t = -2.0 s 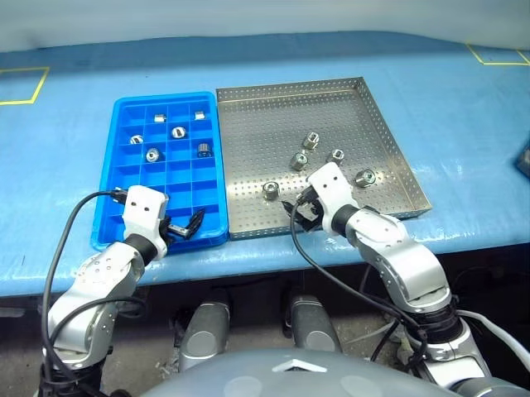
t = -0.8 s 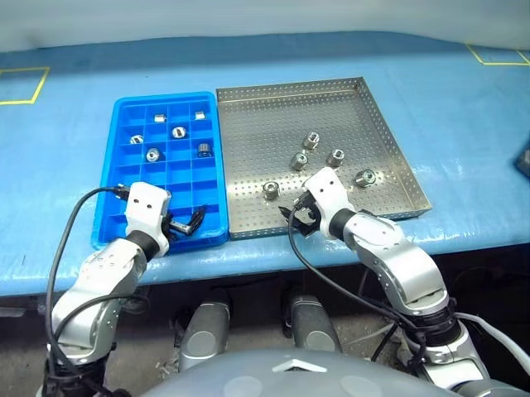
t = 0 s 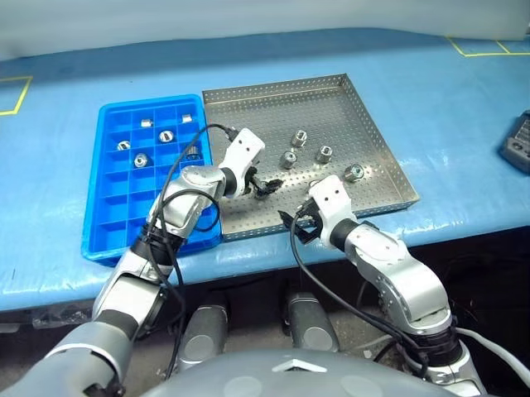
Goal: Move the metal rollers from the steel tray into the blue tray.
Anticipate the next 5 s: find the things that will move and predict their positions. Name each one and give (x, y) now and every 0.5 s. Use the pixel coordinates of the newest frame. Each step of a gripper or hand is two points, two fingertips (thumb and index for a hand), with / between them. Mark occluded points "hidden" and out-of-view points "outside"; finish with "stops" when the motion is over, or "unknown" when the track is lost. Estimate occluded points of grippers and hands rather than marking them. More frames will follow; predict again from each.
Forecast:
metal roller: (260, 191) (258, 174) (219, 128) (112, 157) (119, 159) hidden (124, 181) (113, 187) (106, 192) hidden hidden
metal roller: (288, 160) (289, 160) (289, 160) (306, 163) (305, 162) (298, 161) (295, 161) (286, 160) (279, 159) (206, 159) (156, 174)
metal roller: (316, 188) hidden hidden (333, 194) (331, 193) (327, 191) (324, 190) (315, 188) (308, 186) (321, 190) (327, 192)
metal roller: (299, 138) (300, 139) (301, 139) (319, 143) (317, 142) (310, 141) (307, 140) (298, 138) (291, 137) (305, 140) (311, 141)
metal roller: (324, 155) (325, 155) (325, 155) (343, 160) (341, 160) (334, 157) (332, 157) (322, 154) (315, 152) (329, 156) (336, 158)
metal roller: (354, 173) (355, 173) (355, 174) (372, 181) (370, 180) (364, 177) (362, 176) (353, 172) (345, 169) (359, 175) (365, 178)
left gripper: (255, 166)/(283, 182) (258, 158)/(278, 169) (222, 117)/(239, 119) (105, 149)/(121, 147) (112, 151)/(136, 148) (144, 132)/(188, 135) (207, 115)/(246, 126) (252, 139)/(278, 153) (277, 152)/(287, 162) (199, 157)/(217, 161) (147, 172)/(169, 173)
right gripper: (278, 211)/(311, 190) (271, 206)/(303, 186) (262, 203)/(294, 183) (248, 208)/(279, 184) (251, 209)/(281, 186) (252, 211)/(283, 188) (257, 207)/(288, 186) (271, 200)/(304, 183) (277, 194)/(311, 180) (254, 197)/(287, 177) (238, 200)/(267, 176)

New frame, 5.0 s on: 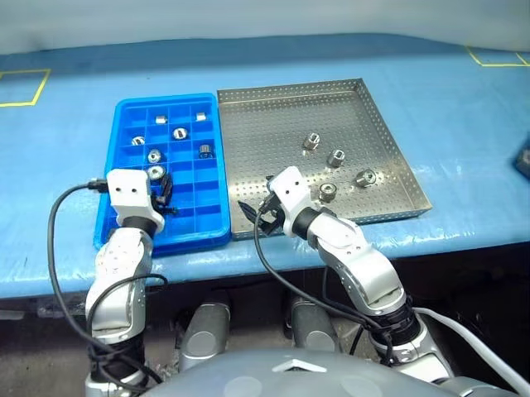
metal roller: hidden (130, 177) (124, 181) (99, 198) (82, 210) (92, 203) (111, 191) (130, 180) (139, 173) (133, 177) (127, 180)
metal roller: (156, 174) (155, 203) (149, 205) (127, 221) (114, 231) (122, 225) (138, 215) (154, 205) (162, 200) (157, 202) (152, 205)
metal roller: (327, 192) (329, 193) hidden (299, 184) (279, 180) (255, 151) hidden hidden hidden hidden (126, 230)
metal roller: (311, 141) (313, 141) (307, 141) (280, 137) (264, 136) (275, 137) (293, 140) (312, 142) (323, 144) hidden hidden
metal roller: (336, 158) (338, 159) (331, 156) (306, 151) (291, 148) (300, 150) (318, 155) (337, 159) (347, 162) (342, 161) (337, 159)
metal roller: (365, 178) (367, 179) (361, 176) (335, 166) (320, 162) (330, 165) (348, 172) (366, 179) (376, 183) (371, 181) (366, 178)
left gripper: (147, 172)/(169, 173) (134, 180)/(177, 184) (218, 137)/(258, 150) (279, 164)/(310, 184) (280, 169)/(298, 181) (242, 147)/(262, 154) (192, 165)/(221, 168) (141, 183)/(180, 181) (123, 188)/(169, 185) (168, 184)/(210, 190) (212, 179)/(250, 194)
right gripper: (238, 200)/(267, 176) (241, 202)/(271, 178) (275, 193)/(310, 175) (301, 200)/(339, 191) (297, 198)/(336, 189) (273, 192)/(309, 177) (249, 194)/(282, 175) (226, 196)/(255, 172) (223, 184)/(254, 164) (252, 166)/(284, 154) (280, 149)/(314, 144)

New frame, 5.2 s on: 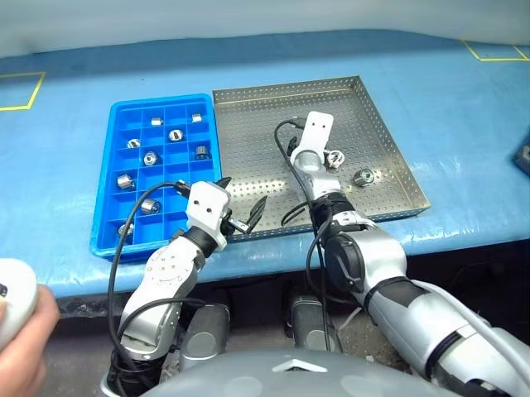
metal roller: (125, 181) (126, 181) (132, 177) (149, 168) (152, 167) (137, 174) (128, 179) stops
metal roller: (150, 206) (150, 206) hidden (170, 195) (174, 194) hidden (152, 204) stops
metal roller: (126, 230) (127, 229) (129, 227) hidden hidden (136, 222) (128, 228) stops
metal roller: hidden hidden (221, 115) (202, 150) (203, 170) (189, 175) (180, 179) stops
metal roller: (335, 159) (333, 157) (340, 160) (356, 166) (359, 167) (348, 162) hidden hidden (269, 154) stops
metal roller: (364, 177) (364, 177) (371, 181) (386, 189) (389, 190) (375, 183) (365, 178) stops
left gripper: (230, 177)/(267, 196) (216, 179)/(254, 193) (166, 186)/(208, 189) (150, 199)/(193, 199) (157, 191)/(203, 196) (179, 180)/(220, 185) (188, 177)/(229, 183) (190, 178)/(230, 183) (191, 179)/(231, 184) stops
right gripper: (291, 141)/(326, 141) (277, 137)/(300, 133) (215, 124)/(231, 109) (195, 157)/(212, 141) (195, 168)/(219, 149) (263, 143)/(312, 144) (302, 148)/(348, 158) (304, 154)/(350, 163) (297, 153)/(342, 161) (274, 147)/(319, 151) (257, 148)/(292, 149)
hand on the right: outside outside outside outside outside outside (366, 147)/(351, 127) (316, 159)/(300, 149) (339, 152)/(324, 142) (432, 141)/(421, 131) outside

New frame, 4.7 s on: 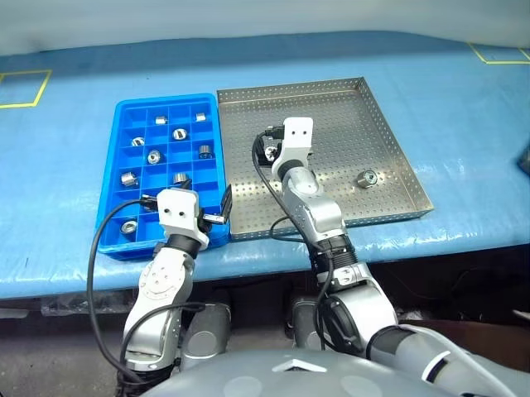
metal roller: (128, 179) (130, 178) (130, 178) (136, 175) (140, 173) (134, 176) (132, 177) (131, 178) (129, 180) (131, 178) (140, 173)
metal roller: (152, 203) (154, 203) (154, 203) (160, 200) (164, 198) (157, 201) (156, 203) (154, 204) (153, 205) (155, 203) (163, 199)
metal roller: (129, 227) (130, 227) (130, 227) hidden hidden (133, 224) (132, 225) (130, 226) (128, 228) (130, 226) (138, 221)
metal roller: (181, 178) (182, 177) (182, 177) (187, 175) (191, 174) (185, 176) (183, 177) (181, 178) (180, 178) (182, 177) (191, 174)
metal roller: (271, 154) (271, 155) (254, 147) (233, 174) (215, 194) (209, 198) (210, 197) (209, 197) (208, 197) (208, 197) hidden
metal roller: (367, 179) (369, 179) (369, 179) (374, 182) (378, 184) (372, 181) (373, 179) hidden hidden hidden hidden
left gripper: (190, 179)/(230, 184) (186, 184)/(227, 188) (176, 191)/(217, 194) (165, 195)/(207, 198) (159, 195)/(202, 198) (171, 188)/(213, 191) (176, 190)/(217, 194) (174, 192)/(214, 194) (171, 193)/(211, 194) (162, 197)/(202, 197) (154, 208)/(196, 209)
right gripper: (258, 141)/(305, 143) (257, 153)/(283, 152) (244, 146)/(267, 141) (216, 169)/(242, 157) (205, 177)/(235, 160) (303, 142)/(352, 153) (340, 165)/(389, 182) (327, 150)/(366, 162) (313, 134)/(343, 141) (273, 130)/(297, 128) (228, 171)/(256, 159)

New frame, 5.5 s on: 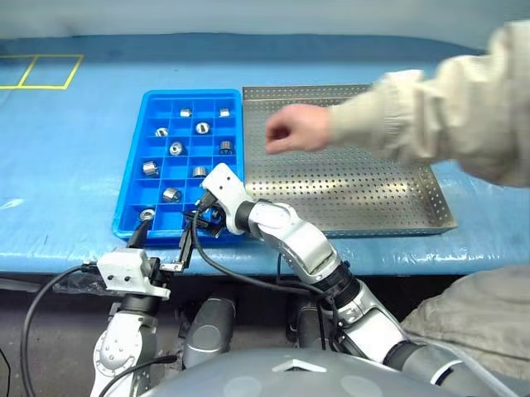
metal roller: (150, 168) (140, 172) (134, 175) (134, 175) (134, 175) (129, 178) (127, 179) (132, 176) (139, 172) (138, 173) (143, 170)
metal roller: (171, 194) (163, 198) (157, 201) (157, 201) (157, 200) (153, 203) (151, 203) (155, 202) (162, 198) (161, 199) (165, 197)
metal roller: (147, 216) (138, 221) (133, 224) (133, 224) (134, 223) (130, 226) (128, 227) (131, 224) (137, 220) (136, 221) (140, 218)
metal roller: (200, 171) (190, 173) (232, 131) (309, 156) hidden (299, 153) (283, 154) (214, 151) (201, 193) (206, 173) (208, 162)
metal roller: hidden (217, 194) (212, 194) (212, 194) (212, 194) (207, 195) (206, 195) (208, 194) hidden (214, 193) (218, 192)
metal roller: (207, 210) (190, 224) (186, 227) (186, 227) (186, 225) hidden (181, 227) (184, 226) (191, 224) stops
left gripper: (147, 220)/(190, 222) (173, 203)/(214, 212) (178, 203)/(217, 213) (179, 204)/(218, 214) (190, 201)/(228, 212) (195, 200)/(233, 212) (190, 200)/(228, 212) (161, 204)/(201, 212) (166, 217)/(207, 225) (167, 211)/(208, 219) (143, 212)/(187, 213)
right gripper: (183, 213)/(214, 191) (210, 206)/(237, 181) (218, 211)/(241, 185) (219, 212)/(242, 186) (263, 147)/(308, 143) (284, 144)/(323, 147) (277, 151)/(300, 149) (203, 158)/(221, 143) (190, 201)/(209, 185) (196, 179)/(213, 165) (199, 166)/(217, 153)
hand on the right: (267, 151)/(267, 137) (190, 175)/(183, 165) (237, 121)/(240, 126) (340, 136)/(335, 134) outside outside outside outside outside outside outside

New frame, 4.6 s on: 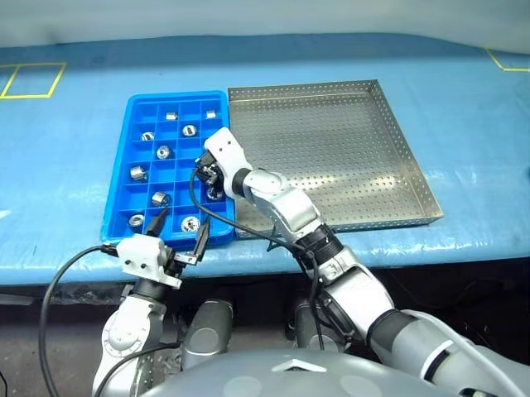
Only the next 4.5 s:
metal roller: (137, 173) (144, 170) (161, 163) (157, 164) (139, 172) (129, 176) (129, 176) (128, 177) (124, 180) (113, 185)
metal roller: (161, 199) (166, 196) (180, 190) (177, 191) (161, 198) (153, 202) (153, 202) (152, 202) (148, 204) (140, 209)
metal roller: (136, 221) (142, 217) (155, 208) (155, 208) hidden hidden hidden hidden hidden (116, 234)
metal roller: (208, 166) (208, 160) (209, 163) (206, 167) (190, 170) (184, 174) (184, 175) (182, 175) (178, 175) (169, 179)
metal roller: (214, 193) (219, 192) (233, 189) (230, 190) (215, 193) (224, 188) (295, 160) (299, 161) hidden (285, 161)
metal roller: (190, 224) (195, 222) (206, 218) (204, 219) (190, 223) (184, 226) (184, 226) (184, 226) hidden hidden
left gripper: (166, 208)/(208, 217) (137, 213)/(182, 213) (135, 218)/(180, 216) (134, 204)/(181, 202) (131, 185)/(176, 185) (140, 184)/(184, 186) (142, 186)/(186, 190) (152, 176)/(195, 181) (183, 151)/(224, 161) (223, 122)/(260, 139)
right gripper: (199, 171)/(215, 158) (199, 165)/(217, 152) (196, 167)/(219, 149) (197, 158)/(226, 138) (247, 188)/(278, 168) (264, 196)/(296, 177) (263, 194)/(295, 176) (265, 181)/(299, 165) (279, 159)/(319, 152) (292, 145)/(338, 144)
hand on the right: outside outside outside outside (254, 132)/(253, 118) (221, 192)/(215, 179) (328, 188)/(325, 178) (466, 309)/(464, 294) outside outside

